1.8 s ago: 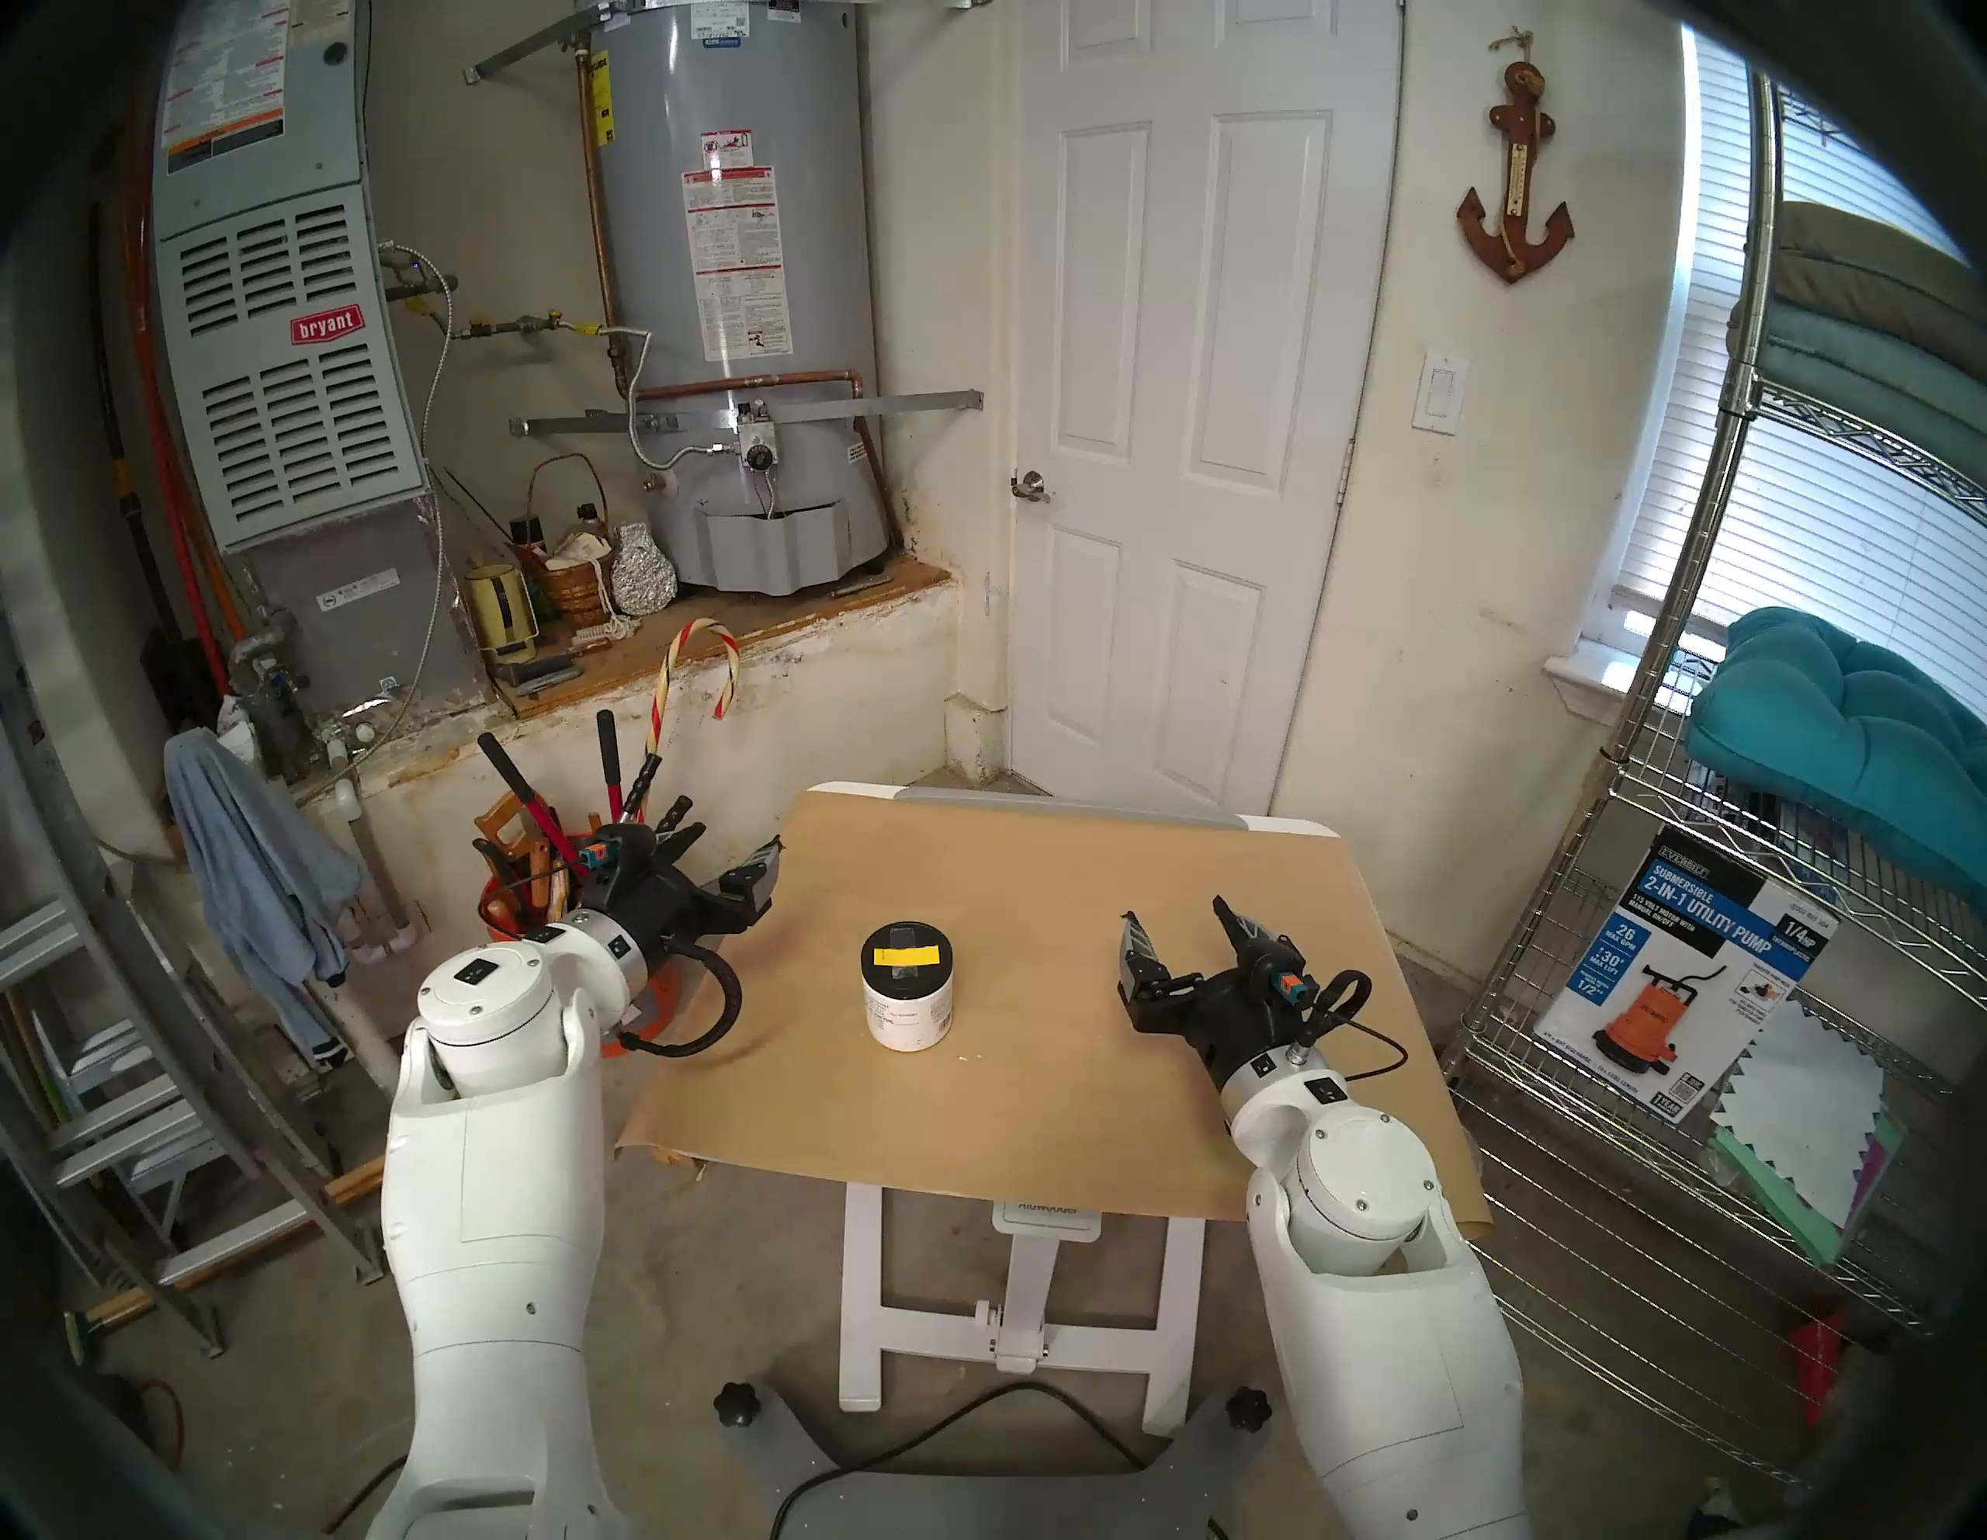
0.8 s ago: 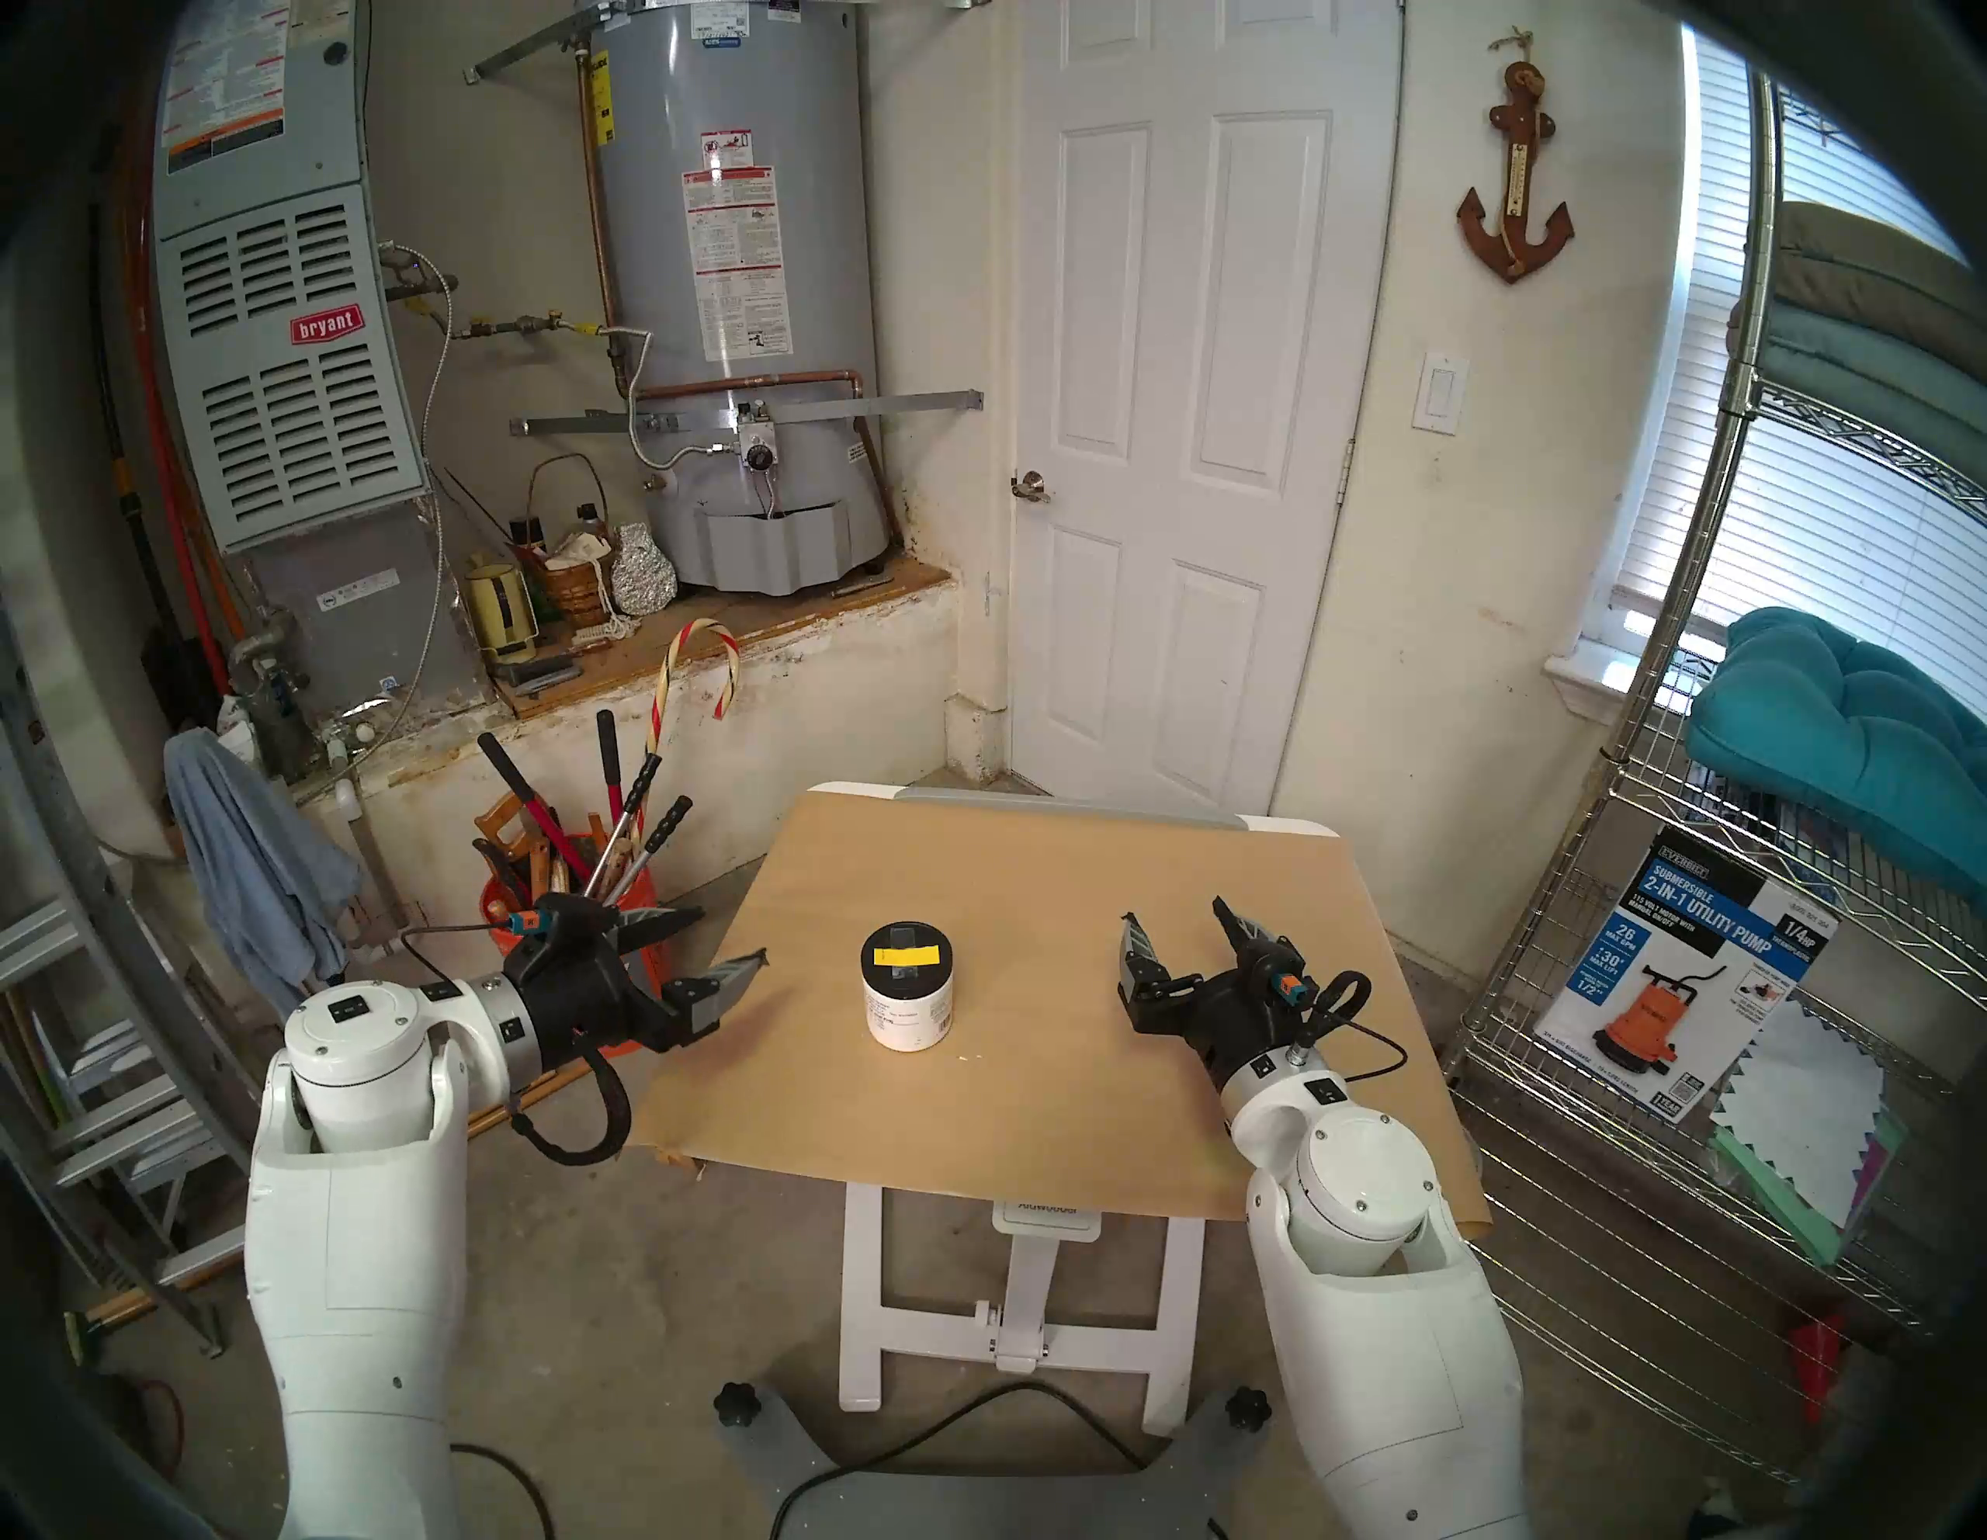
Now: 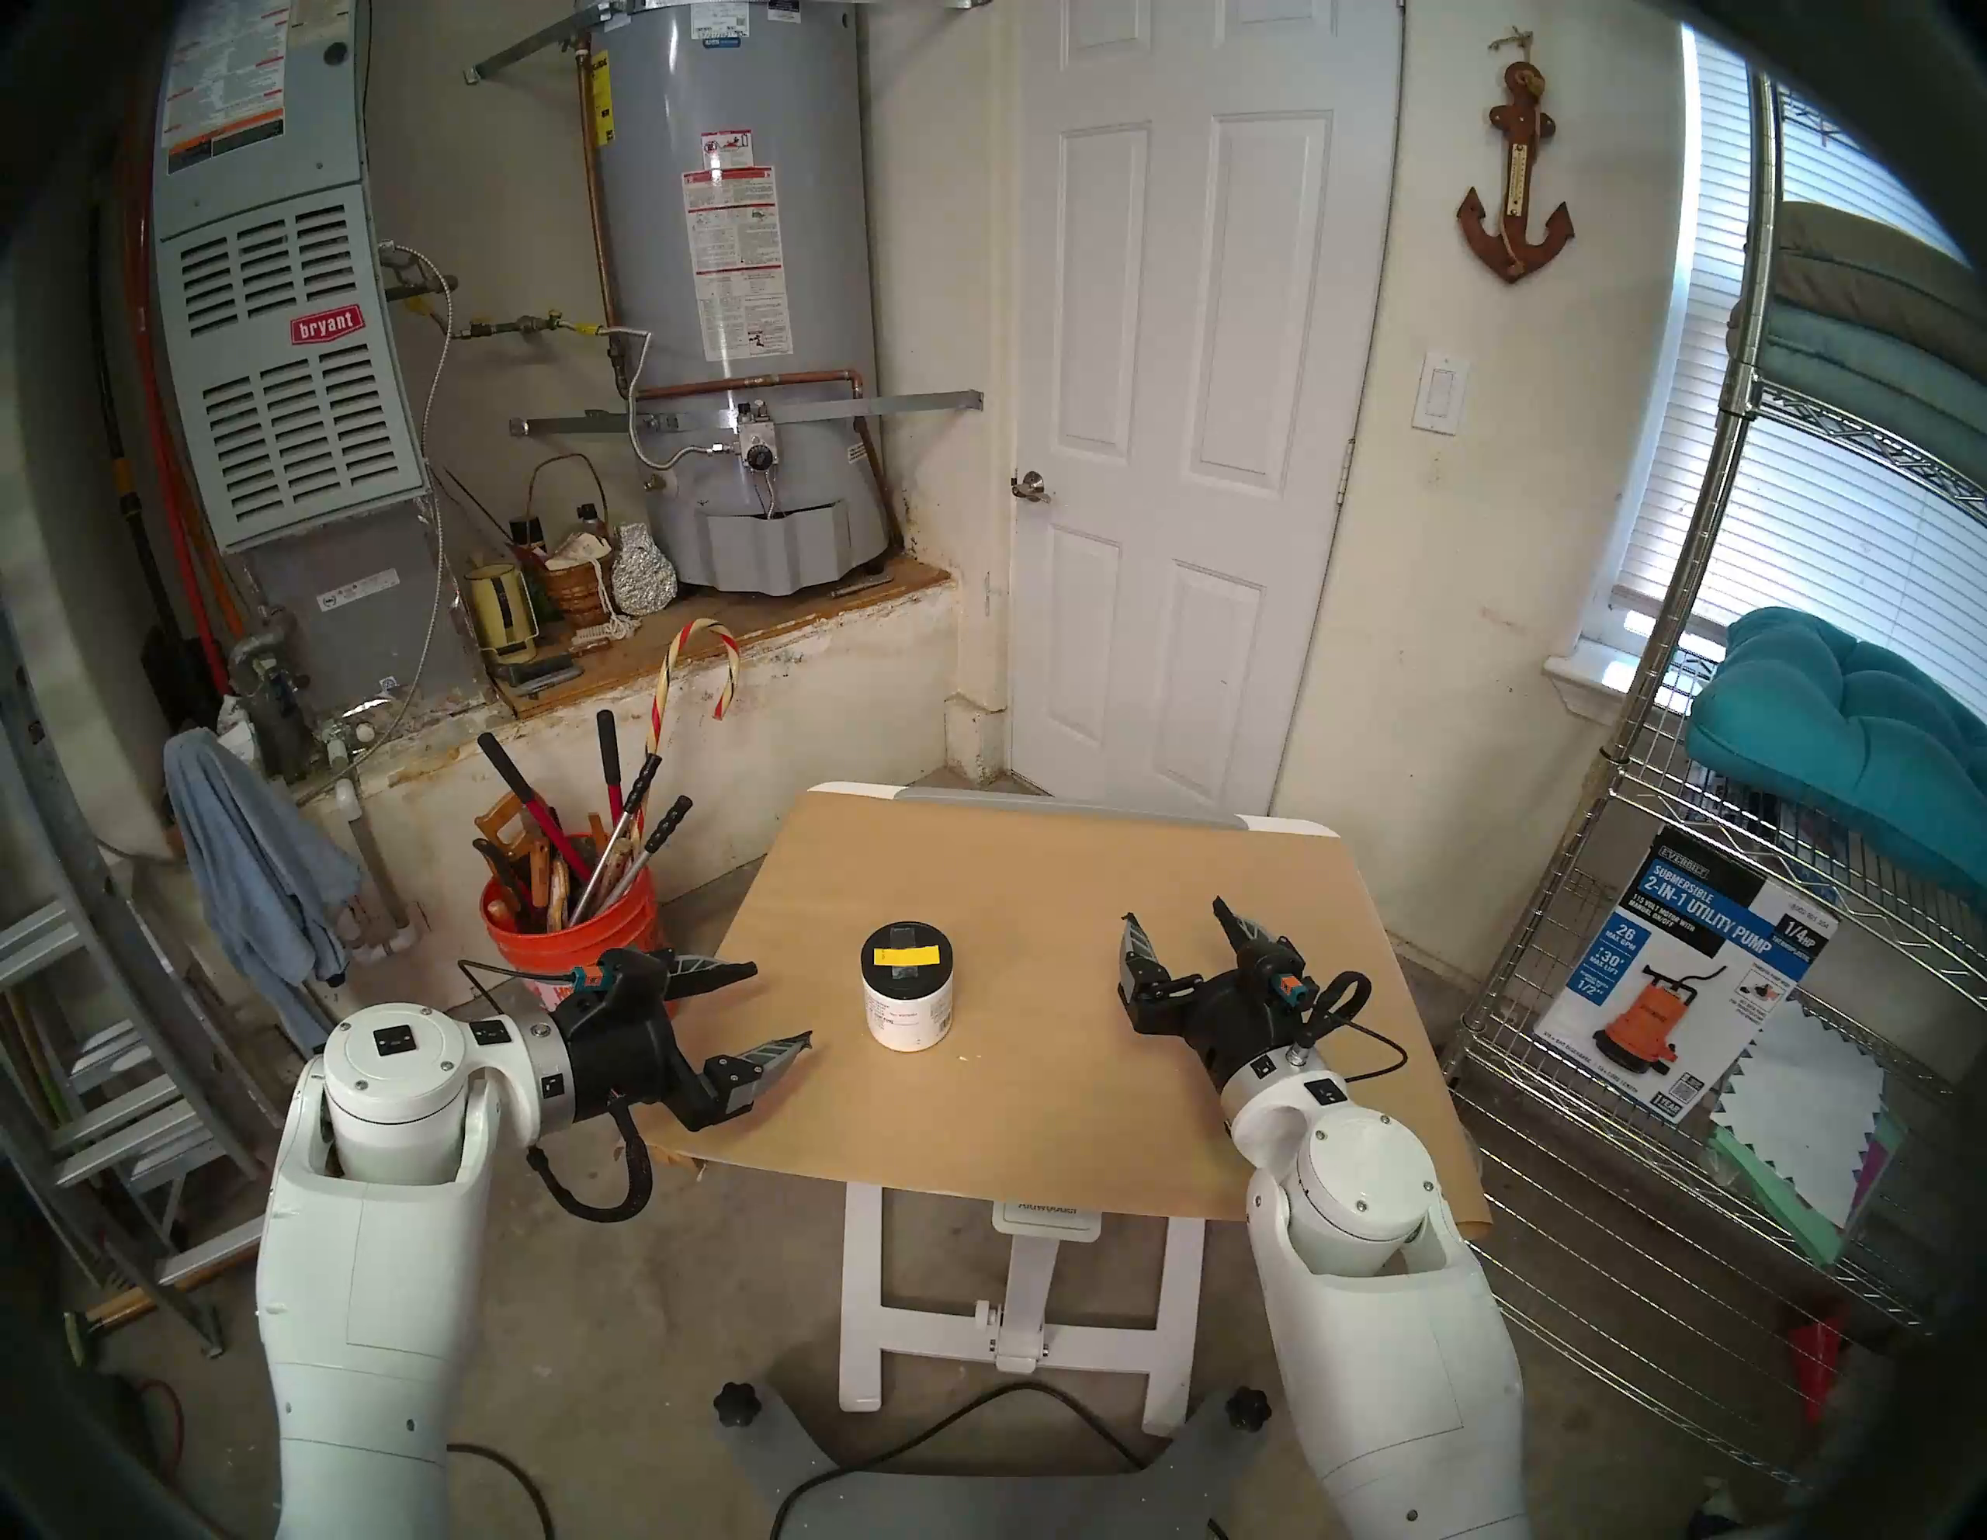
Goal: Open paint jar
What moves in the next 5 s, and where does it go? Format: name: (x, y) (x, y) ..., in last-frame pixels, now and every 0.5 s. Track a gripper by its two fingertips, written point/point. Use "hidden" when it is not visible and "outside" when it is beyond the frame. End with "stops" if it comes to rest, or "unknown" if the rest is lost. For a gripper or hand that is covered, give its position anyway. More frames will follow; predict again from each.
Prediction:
white paint jar: (906, 997) (906, 997) (906, 997) (909, 995) (917, 986) (921, 986) (927, 986) (943, 983) (977, 978) (1010, 977) (1016, 978)
black lid with yellow label: (906, 959) (906, 959) (906, 959) (909, 957) (915, 951) (919, 952) (927, 951) (942, 947) (976, 944) (1011, 943) (1016, 944)
robot's left gripper: (751, 970)/(804, 1032) (780, 979)/(826, 1045) (814, 981)/(854, 1049) (856, 974)/(892, 1042) (892, 961)/(925, 1027) (921, 964)/(949, 1030) (948, 963)/(970, 1022) (955, 965)/(973, 1016) (995, 962)/(1012, 1009) (1034, 963)/(1048, 1012) (1025, 955)/(1041, 1019)

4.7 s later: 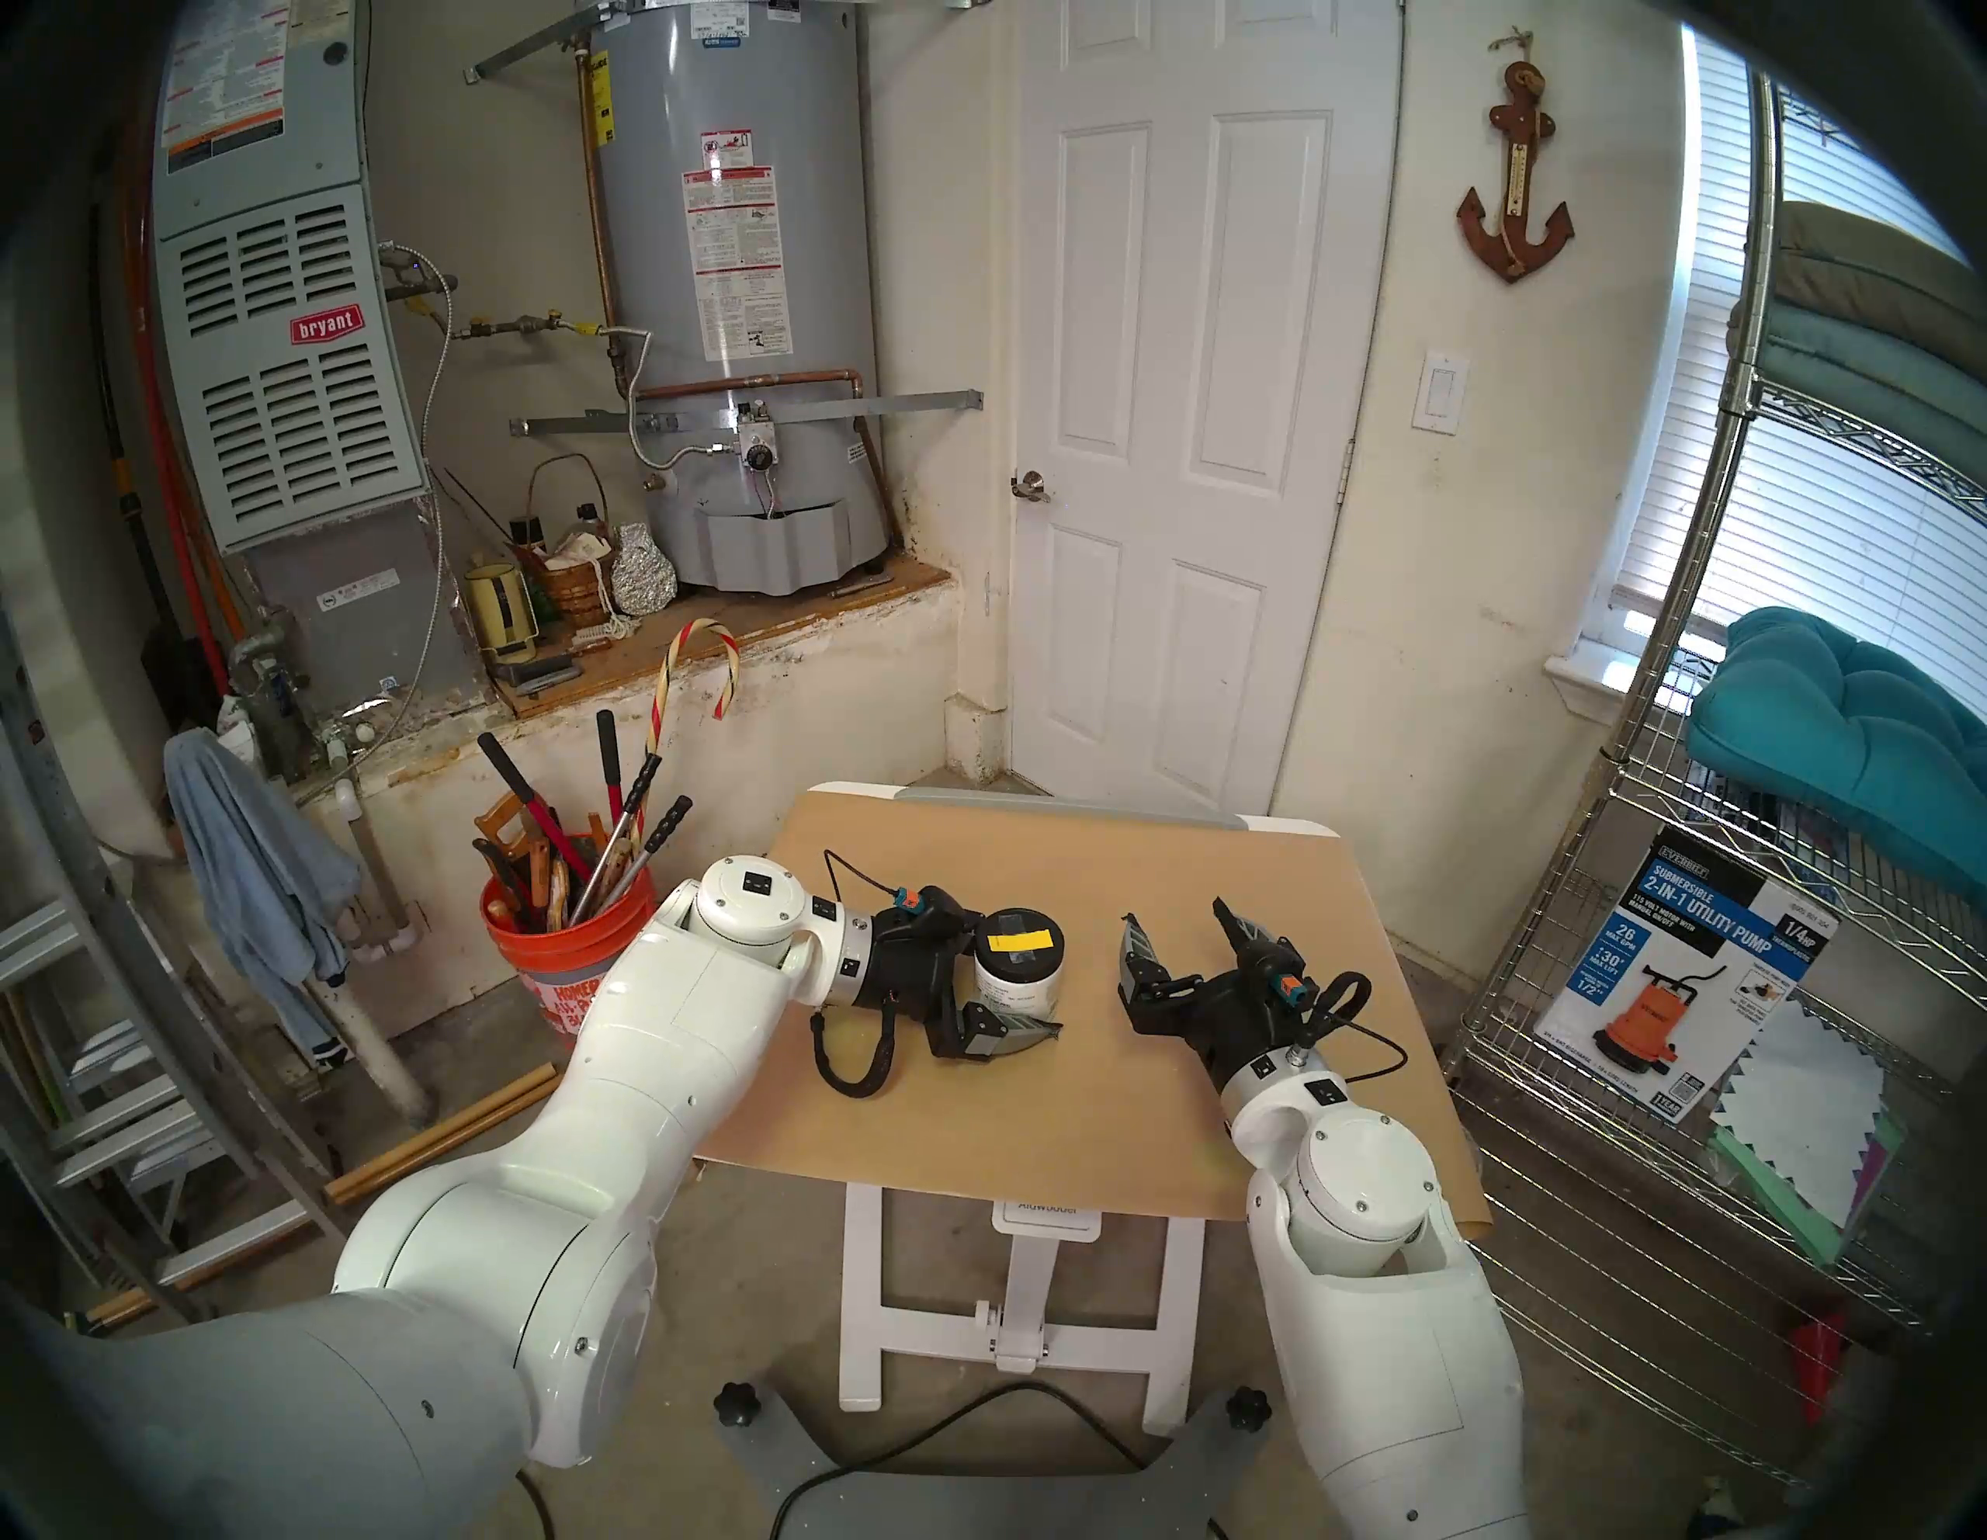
robot's right gripper: (1212, 907)/(1128, 916) (1212, 907)/(1128, 916) (1212, 907)/(1128, 916) (1212, 907)/(1128, 916) (1212, 907)/(1128, 916) (1198, 913)/(1116, 924) (1190, 907)/(1110, 923) (1141, 895)/(1067, 921) (1068, 891)/(1000, 934) (1039, 891)/(977, 945) (1032, 890)/(974, 946)

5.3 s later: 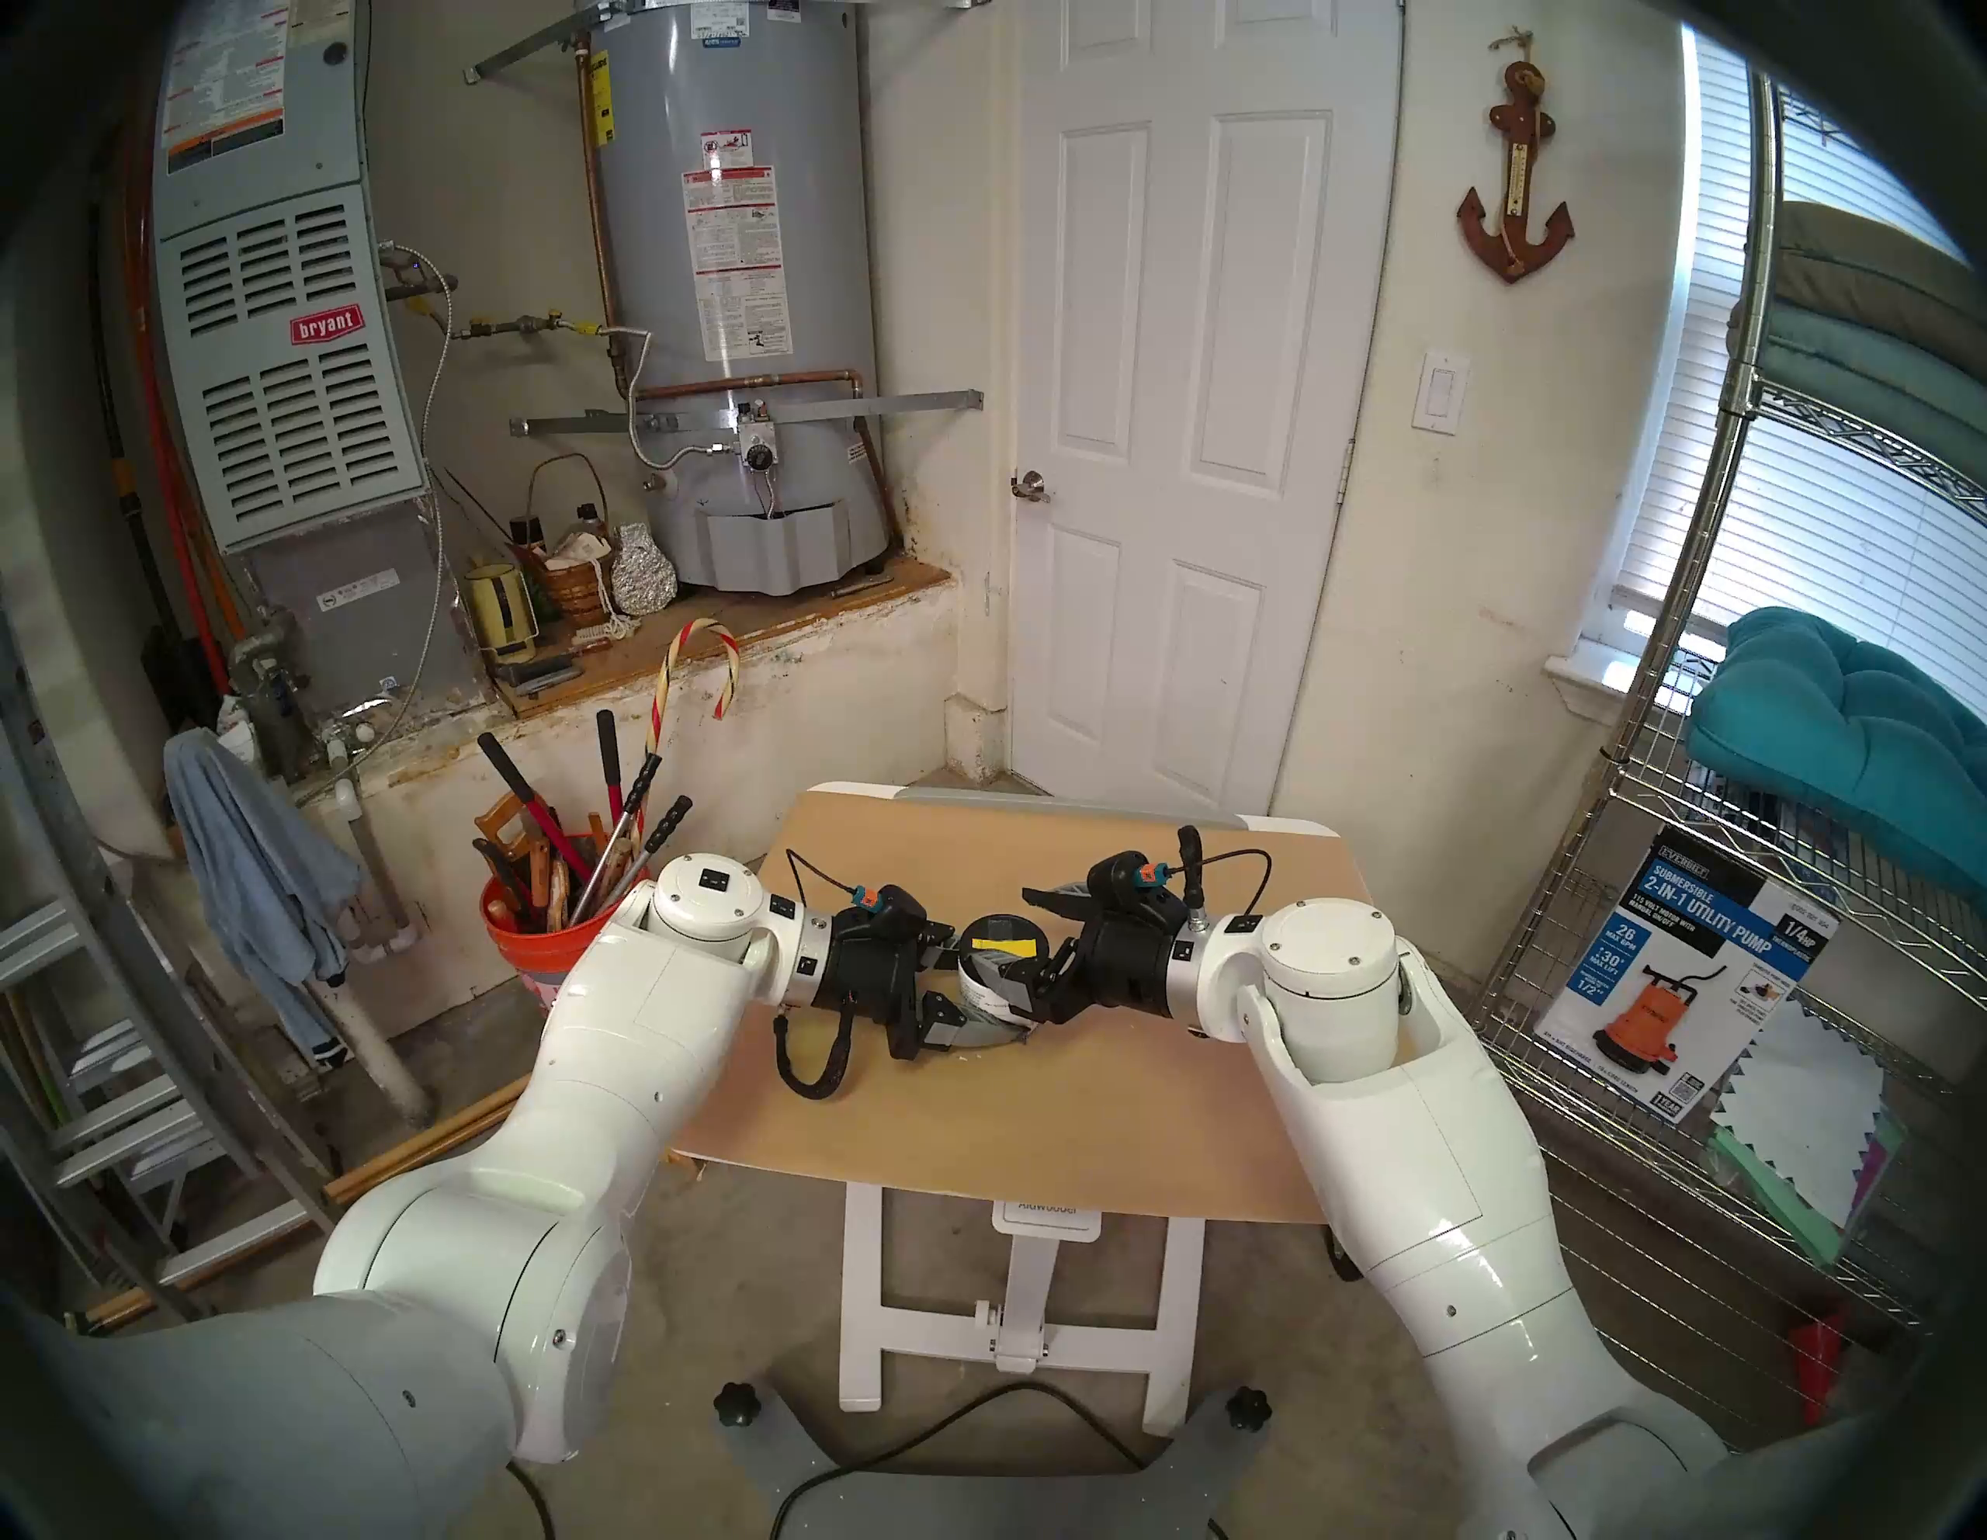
robot's right gripper: (1027, 899)/(970, 951) (1028, 905)/(972, 955) (1013, 919)/(954, 978) (1015, 911)/(954, 969) (1016, 911)/(954, 965) (1015, 905)/(953, 957) (1016, 909)/(956, 961) (1004, 919)/(962, 959) (991, 926)/(961, 962) (974, 921)/(953, 961) (972, 927)/(959, 970)

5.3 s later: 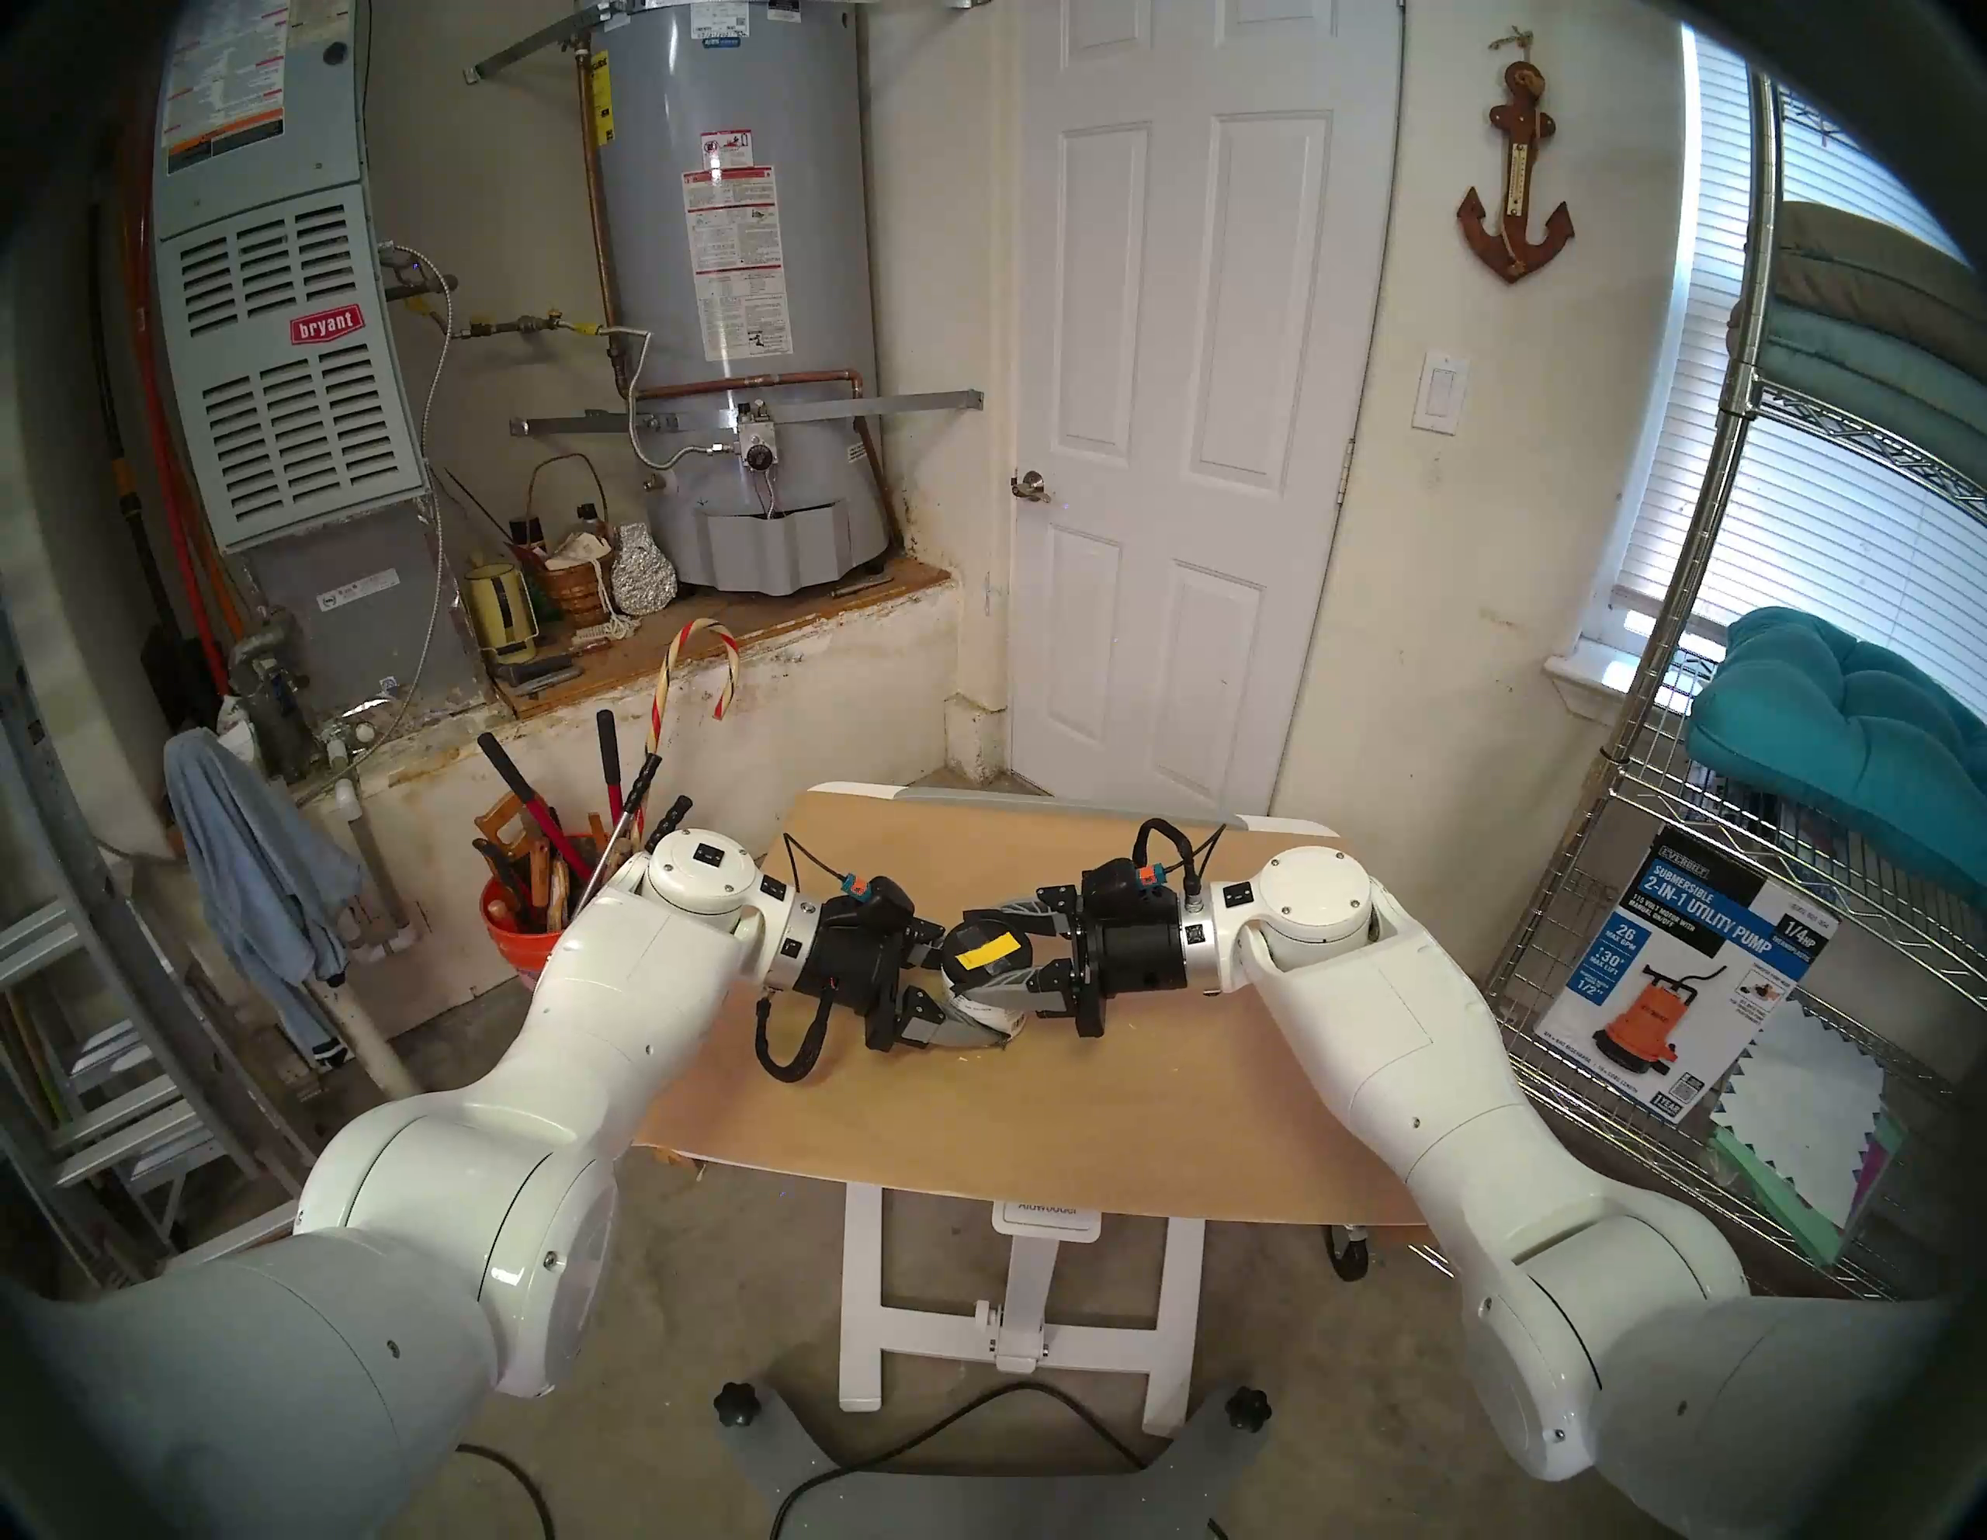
robot's right gripper: (971, 933)/(964, 978) (968, 936)/(965, 984) (961, 935)/(958, 1018) (972, 927)/(961, 1005) (1011, 890)/(986, 948) (1029, 872)/(988, 915) (1004, 894)/(956, 950) (1012, 906)/(945, 961) (1022, 933)/(943, 978) stops

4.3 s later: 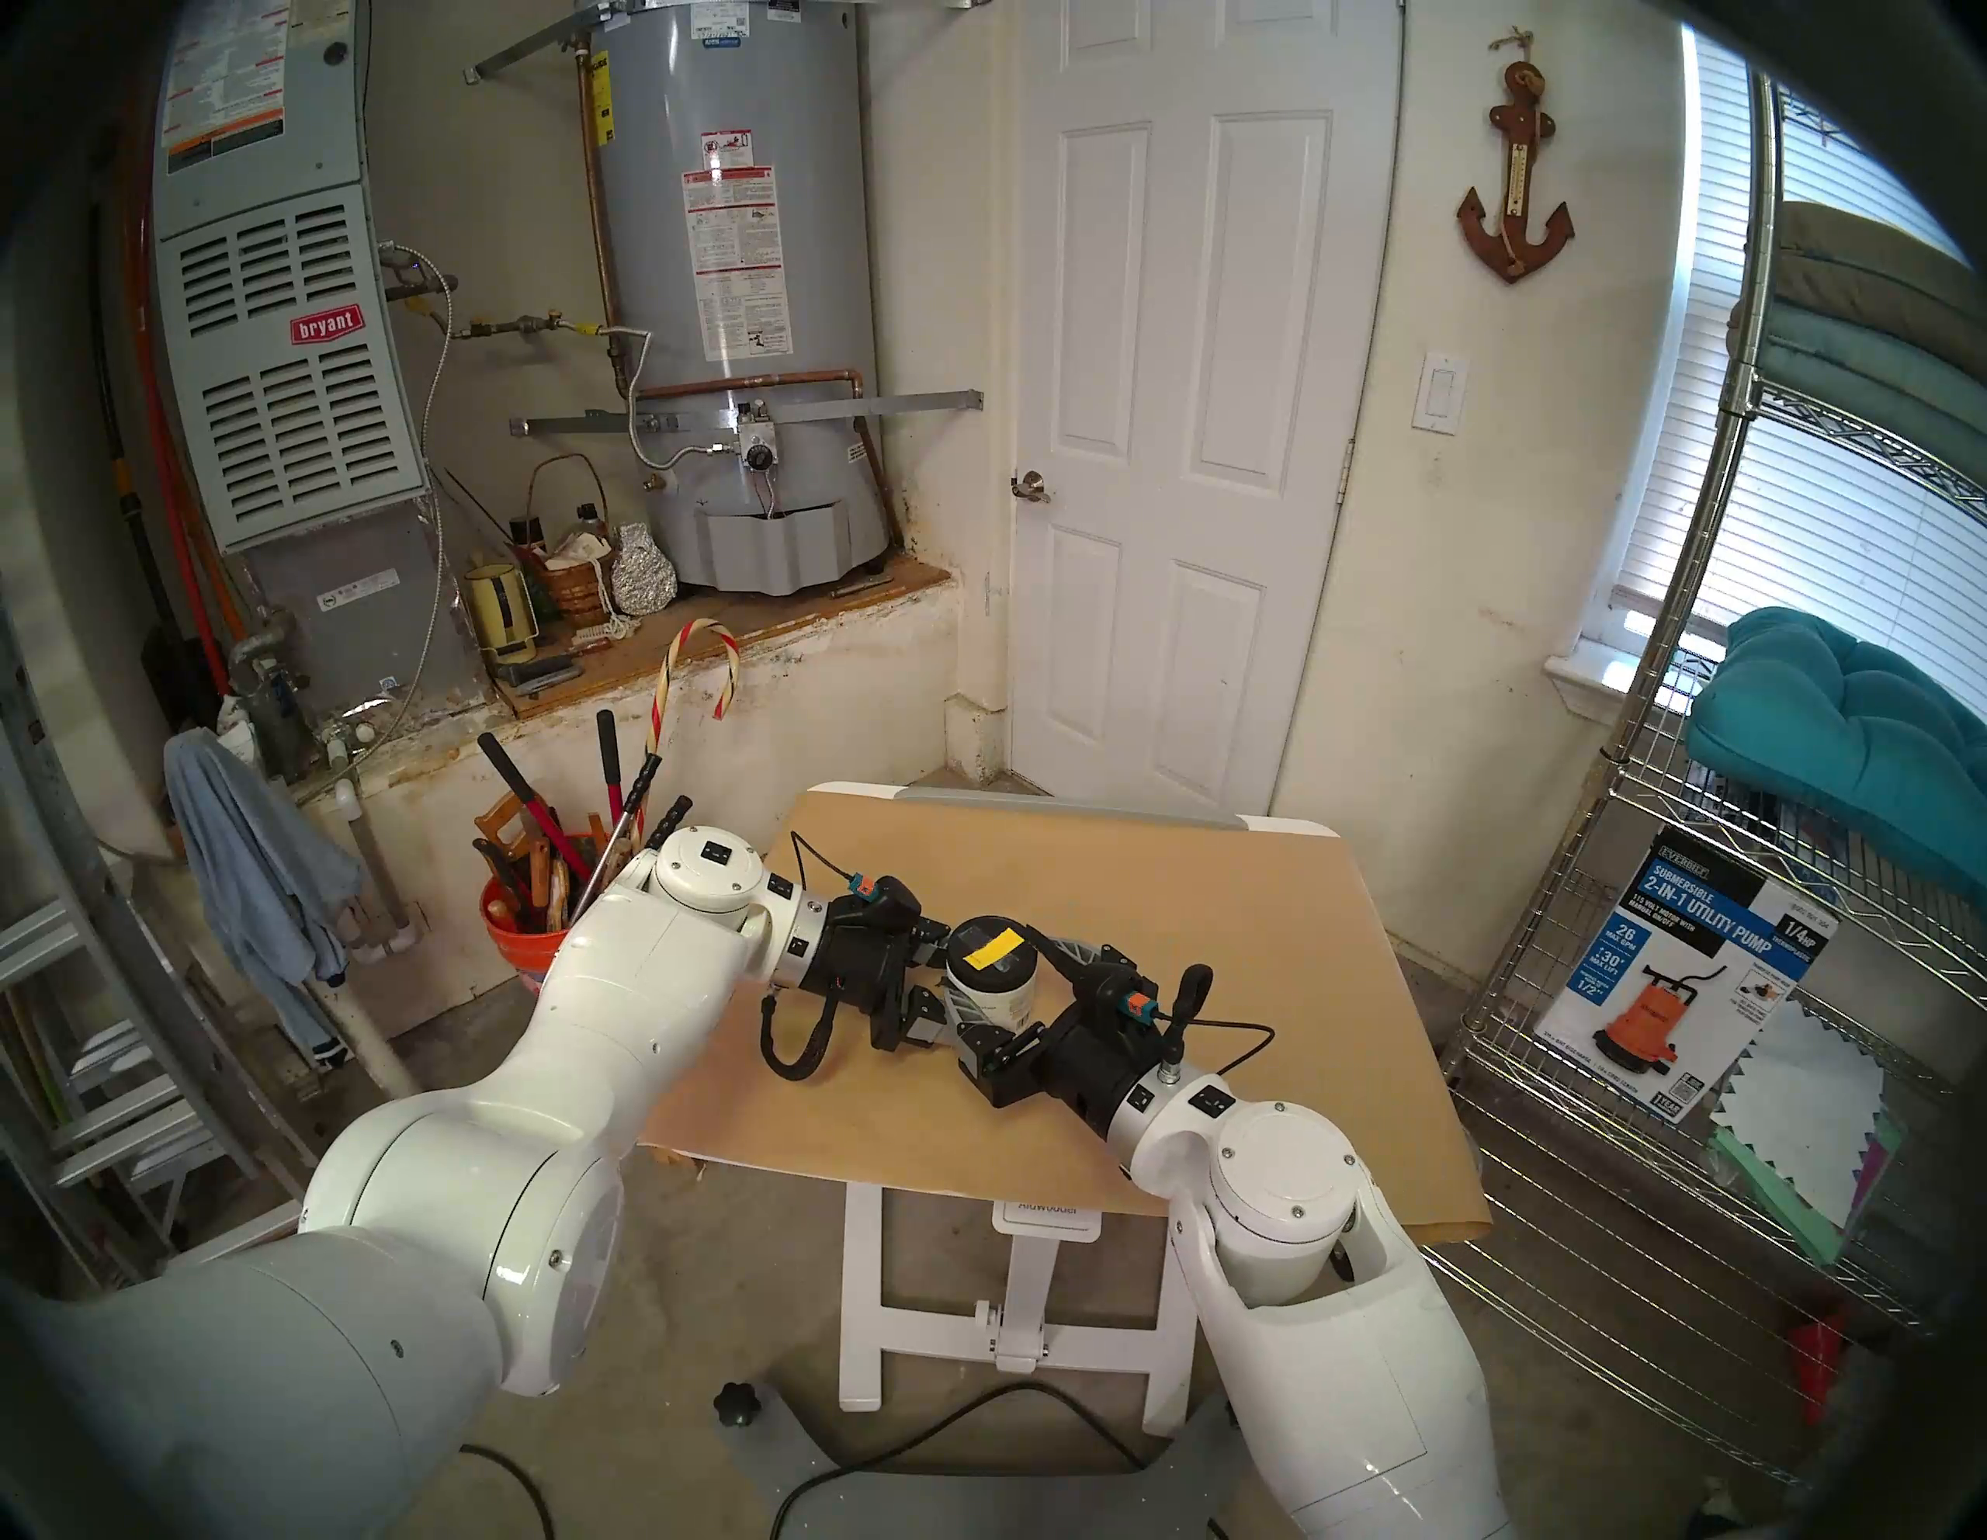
black lid with yellow label: (990, 953) (992, 955) (993, 956) (993, 952) (991, 948) (990, 947) (991, 940) (993, 924) (1015, 910) (1062, 898) (1090, 907)
robot's right gripper: (1025, 938)/(945, 980) (1023, 928)/(944, 966) (1023, 927)/(945, 964) (1002, 929)/(950, 956) (991, 928)/(953, 957) (983, 929)/(954, 966) (975, 929)/(955, 968) (974, 926)/(958, 967) (981, 879)/(965, 919) (1040, 844)/(1019, 878) (1089, 912)/(1069, 946)

